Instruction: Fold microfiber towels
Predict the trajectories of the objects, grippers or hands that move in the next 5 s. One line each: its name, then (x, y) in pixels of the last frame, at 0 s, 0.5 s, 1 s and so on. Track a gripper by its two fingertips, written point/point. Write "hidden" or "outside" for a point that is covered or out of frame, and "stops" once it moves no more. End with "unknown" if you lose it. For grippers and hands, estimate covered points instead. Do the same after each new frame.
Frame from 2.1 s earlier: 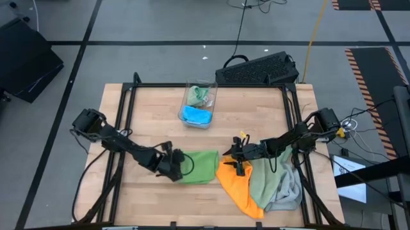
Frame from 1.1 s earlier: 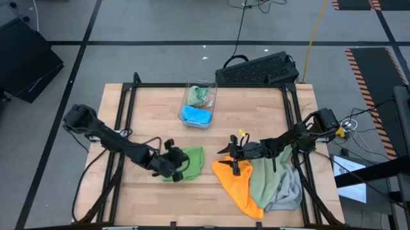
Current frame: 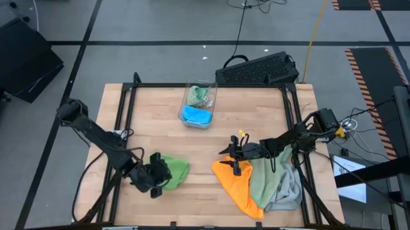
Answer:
bright green towel: (167, 169) (166, 169) (166, 171) (173, 169) (176, 171) (178, 173) (178, 173) (184, 172) (190, 171) (193, 169) (192, 164)
robot's left gripper: (172, 177)/(172, 178) (171, 183)/(172, 193) (170, 180)/(171, 189) (175, 177)/(176, 177) (177, 180)/(177, 180) (176, 183)/(176, 183) (176, 180)/(176, 180) (180, 178)/(180, 179) (181, 169)/(183, 175) (191, 163)/(194, 173) (189, 164)/(189, 164)
robot's right gripper: (219, 161)/(219, 154) (219, 161)/(219, 154) (218, 161)/(218, 153) (215, 165)/(215, 157) (203, 172)/(202, 158) (191, 183)/(188, 169) (190, 182)/(187, 172) (190, 179)/(189, 178) (198, 172)/(198, 171) (198, 168)/(197, 168) (198, 157)/(198, 157)

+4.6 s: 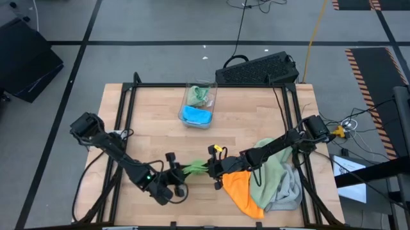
bright green towel: (194, 169) (192, 162) (194, 166) (196, 170) (196, 171) (196, 169) (197, 169) (195, 167) (194, 166) (194, 165) (192, 158)
robot's left gripper: (192, 166)/(193, 170) (190, 167)/(190, 167) (195, 188)/(195, 189) (194, 176)/(194, 176) (191, 171)/(192, 173) (190, 168)/(191, 170) (189, 165)/(191, 170) (184, 157)/(188, 165) (190, 173)/(191, 185) (185, 168)/(187, 178) (184, 164)/(184, 165)
robot's right gripper: (198, 168)/(198, 168) (198, 159)/(198, 159) (203, 182)/(203, 182) (203, 172)/(203, 171) (205, 174)/(203, 167) (205, 175)/(205, 174) (199, 172)/(199, 172) (198, 167)/(198, 167) (198, 165)/(198, 165) (198, 165)/(198, 165) (201, 161)/(201, 160)

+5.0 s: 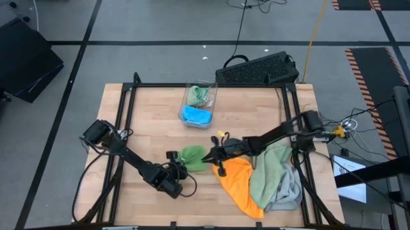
bright green towel: (192, 158) (196, 135) (204, 110) (206, 104) (204, 104) (202, 108) (199, 111) (198, 112) (197, 112) stops
robot's left gripper: (184, 164)/(184, 165) (191, 135)/(191, 137) (197, 101)/(197, 103) (198, 104)/(198, 105) (194, 100)/(194, 100) (194, 110)/(194, 111) (191, 113)/(190, 115) (191, 112)/(191, 119) (199, 106)/(200, 109) (200, 118)/(200, 118) (198, 109)/(198, 110)
robot's right gripper: (201, 161)/(201, 160) (226, 141)/(226, 138) (231, 139)/(232, 136) (231, 137)/(232, 133) stops

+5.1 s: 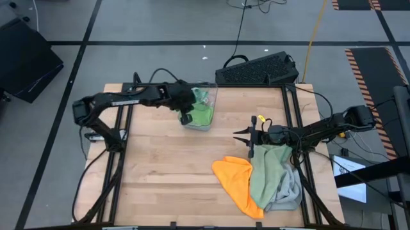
orange towel: (238, 185) (238, 185) (238, 185) (238, 185) (237, 185) (236, 185) (235, 186) (235, 186) (230, 184) (217, 176) (212, 174)
pale green towel: (267, 171) (267, 171) (267, 171) (267, 171) (267, 171) (267, 171) (267, 171) (267, 171) (265, 171) (258, 170) (258, 170)
robot's left gripper: (194, 108)/(194, 109) (187, 115)/(187, 116) (187, 116)/(187, 116) (192, 120)/(192, 120) (211, 157)/(211, 158) (211, 168)/(212, 173) (209, 164)/(213, 172) (212, 167)/(212, 169) (203, 163)/(203, 164) (182, 153)/(182, 153) (173, 146)/(173, 146)
robot's right gripper: (233, 136)/(233, 133) (233, 136)/(233, 133) (233, 136)/(233, 133) (236, 151)/(236, 148) (241, 182)/(239, 175) (229, 198)/(228, 191) (227, 199)/(226, 194) (228, 196)/(227, 190) (225, 166)/(227, 156) (225, 158)/(226, 149) (240, 176)/(240, 168)

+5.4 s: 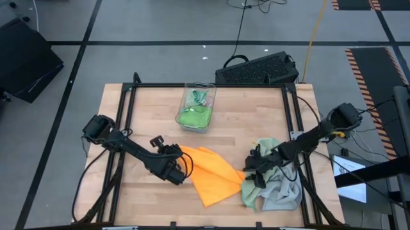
orange towel: (210, 174) (202, 168) (198, 165) (197, 165) (196, 164) (195, 164) stops
robot's left gripper: (170, 146)/(170, 147) (154, 139)/(155, 140) (163, 147)/(165, 149) (164, 160)/(167, 167) (176, 182)/(178, 192) (190, 188)/(189, 199) (187, 183)/(186, 184) (189, 172)/(189, 173) (189, 163)/(189, 163) (188, 161)/(188, 161) (189, 154)/(189, 154)
robot's right gripper: (246, 179)/(245, 172) (251, 177)/(250, 169) (245, 173)/(245, 165) (239, 181)/(237, 173) (241, 183)/(239, 174) (252, 182)/(250, 174) (255, 182)/(254, 174) (246, 184)/(242, 174) (234, 184)/(232, 176) (230, 178)/(228, 169) (231, 191)/(228, 183)

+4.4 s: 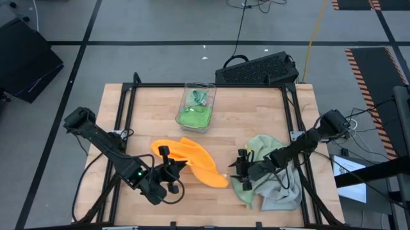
orange towel: (193, 161) (193, 161) (193, 160) (192, 159) (192, 159) (193, 159) (197, 157) (201, 147) (205, 138) (217, 130) (215, 147)
robot's left gripper: (188, 161)/(188, 162) (189, 157)/(189, 158) (190, 146)/(190, 147) (192, 147)/(192, 147) (192, 147)/(193, 148) (193, 149)/(193, 149) (195, 146)/(195, 146) (203, 131)/(203, 131) (189, 122)/(189, 123) (190, 125)/(191, 125) (191, 130)/(192, 130)
robot's right gripper: (230, 176)/(229, 168) (229, 189)/(227, 181) (229, 187)/(227, 175) (224, 178)/(224, 166) (221, 177)/(220, 167) (220, 178)/(219, 172) (226, 165)/(226, 165) (240, 139)/(240, 139) (236, 131)/(236, 130) (236, 120)/(236, 120) (235, 132)/(235, 132)

